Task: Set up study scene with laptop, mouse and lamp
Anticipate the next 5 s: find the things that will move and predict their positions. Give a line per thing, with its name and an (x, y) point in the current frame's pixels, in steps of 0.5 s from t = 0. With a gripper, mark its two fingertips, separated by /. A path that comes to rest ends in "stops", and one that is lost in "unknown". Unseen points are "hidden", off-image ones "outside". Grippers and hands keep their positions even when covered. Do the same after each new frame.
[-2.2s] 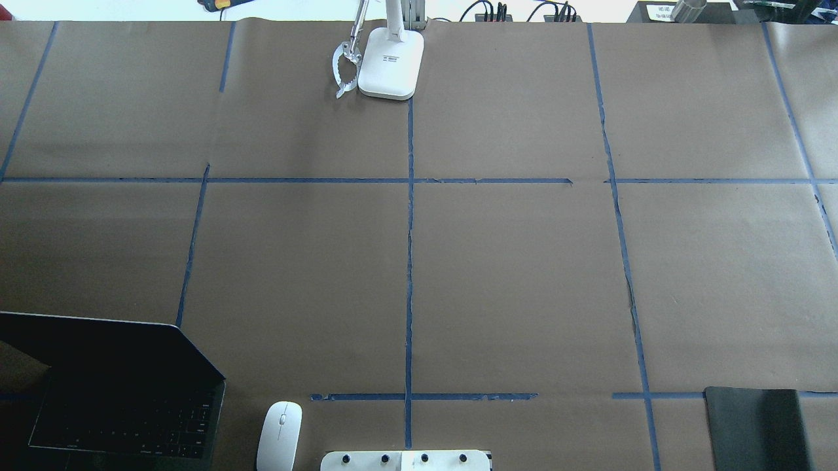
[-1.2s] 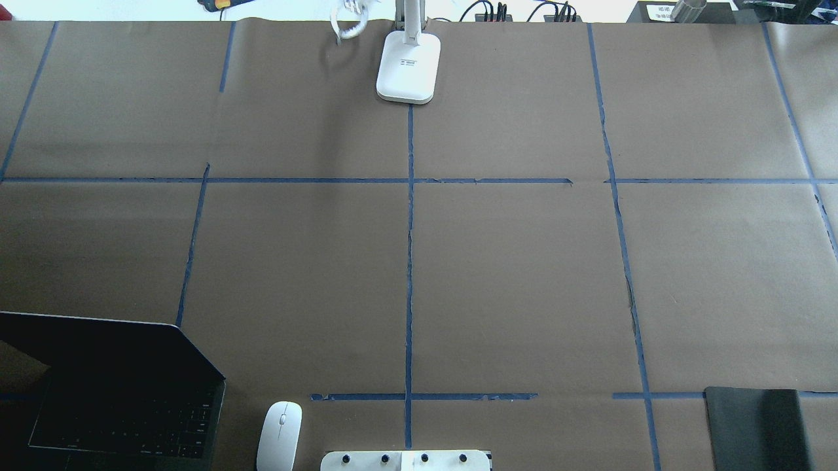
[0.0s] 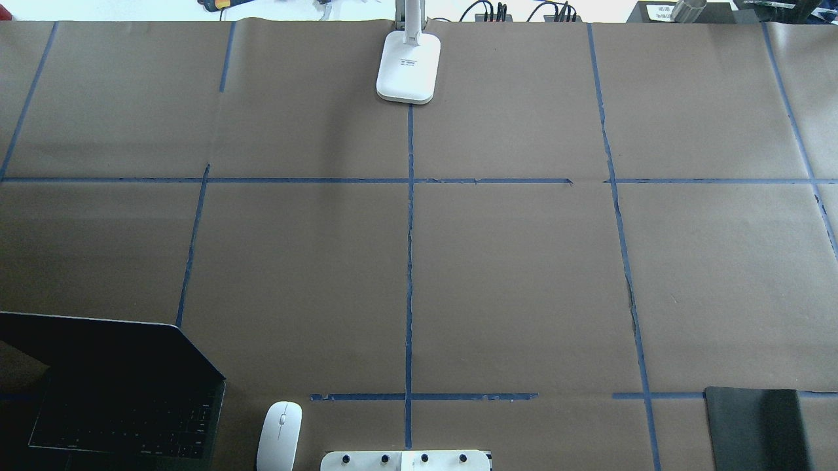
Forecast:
open grey laptop: (115, 395) (115, 395) (115, 395) (115, 395) (115, 395) (127, 376) (140, 355) (175, 312) (294, 196) (362, 169) (366, 168)
robot's left gripper: outside outside/(0, 244) outside/(47, 278) (9, 329)/(57, 277) (26, 335)/(70, 288) (52, 330)/(68, 313) (84, 298)/(87, 294) (155, 191)/(157, 187) (255, 115)/(256, 112) (348, 99)/(348, 96) (351, 110)/(351, 105)

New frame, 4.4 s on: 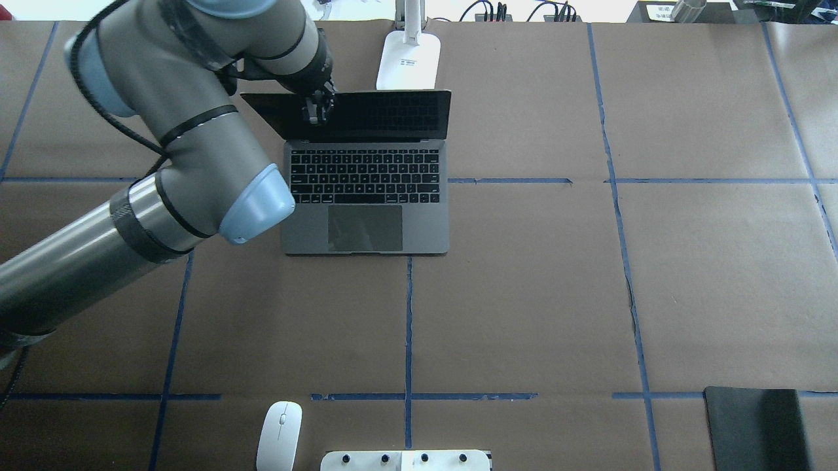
dark grey mouse pad: (757, 434) (757, 434) (757, 434) (757, 434) (757, 434) (757, 434) (757, 434) (752, 435) (744, 436) (715, 406) (658, 336)
robot's left gripper: (336, 101)/(336, 98) (353, 107)/(353, 103) (336, 138)/(338, 101) (305, 193)/(326, 134) (296, 206)/(322, 149) (297, 207)/(322, 150) (296, 206)/(323, 148) (291, 208)/(318, 149) (280, 214)/(308, 155) stops
robot's right gripper: outside outside outside outside (786, 274)/(831, 277) (794, 333)/outside (786, 384)/outside (769, 402)/(817, 410) (770, 409)/(777, 410) (744, 381)/(745, 381) (637, 274)/(638, 274)

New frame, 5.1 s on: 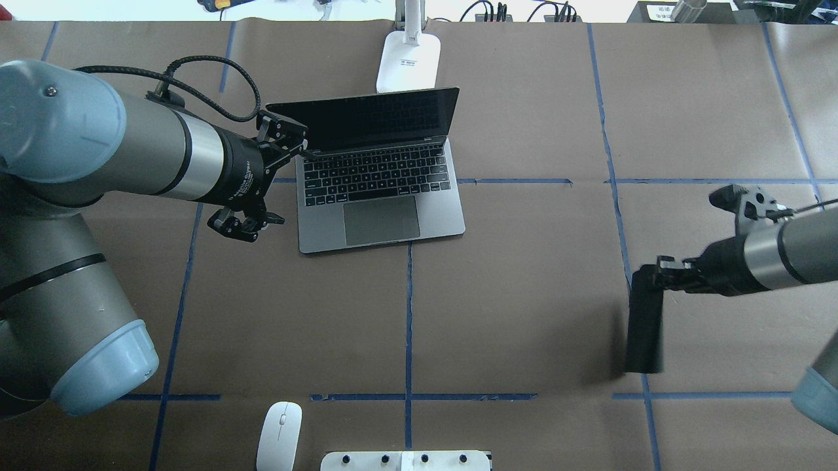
dark grey mouse pad: (644, 319) (561, 213) (534, 172) (551, 159) stops
white computer mouse: (279, 438) (279, 438) (279, 438) (279, 438) (279, 438) (279, 438) (279, 438) (279, 438) (279, 438) (281, 431) (324, 384)
robot's left gripper: (281, 215)/(309, 157) (280, 214)/(309, 156) (281, 214)/(310, 155) (277, 216)/(306, 157) (266, 268)/(305, 218) (215, 382)/(276, 364) (226, 441)/(285, 443) (248, 446)/(302, 451) (251, 448)/(302, 453) (261, 441)/(297, 444) (306, 387)/(341, 387)
robot's right gripper: (605, 244)/(606, 245) (524, 145)/(525, 146) (558, 126)/(560, 126) (546, 109)/(581, 106) (586, 119)/(636, 117) (618, 131)/(670, 132) (642, 139)/(694, 142) (646, 143)/(698, 146) (645, 144)/(698, 147) (646, 144)/(698, 147) (653, 149)/(706, 152)

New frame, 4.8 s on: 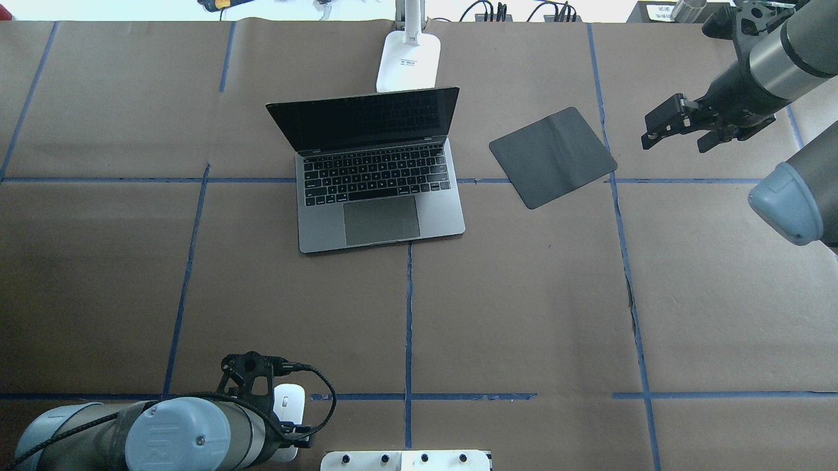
white computer mouse: (284, 423) (369, 341) hidden hidden hidden hidden hidden (534, 160) stops
robot's left gripper: (274, 420)/(310, 422) (351, 351)/(387, 351) (436, 293)/(472, 292) (507, 213)/(542, 210) (527, 159)/(561, 155) (528, 140)/(577, 135) (531, 116)/(584, 106) (449, 130)/(503, 120) (261, 153)/(313, 160) (51, 160)/(99, 183) outside
robot's right gripper: (647, 145)/(700, 147) (664, 157)/(717, 160) (675, 163)/(728, 166) (676, 163)/(729, 167) (675, 163)/(728, 166) (674, 164)/(728, 167) (673, 162)/(726, 165) (703, 166)/(758, 172) (759, 178)/(815, 188) (825, 203)/outside outside

